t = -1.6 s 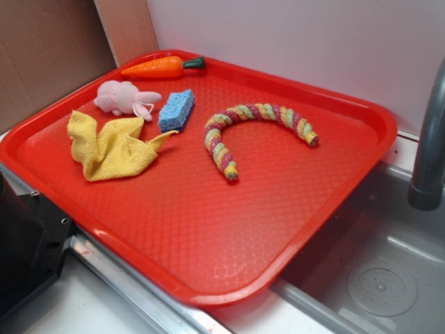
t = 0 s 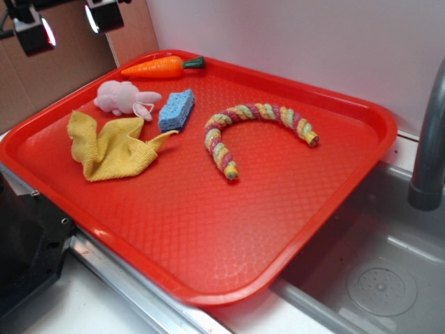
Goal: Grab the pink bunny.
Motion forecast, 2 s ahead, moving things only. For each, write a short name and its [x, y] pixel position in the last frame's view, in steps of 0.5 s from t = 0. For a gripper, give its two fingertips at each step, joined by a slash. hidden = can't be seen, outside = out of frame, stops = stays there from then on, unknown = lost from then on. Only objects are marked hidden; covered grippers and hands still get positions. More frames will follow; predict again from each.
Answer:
robot's right gripper: [49, 49]/[102, 31] [75, 79]/[117, 60] [90, 100]/[127, 84] [101, 102]/[126, 92] [97, 77]/[126, 77]

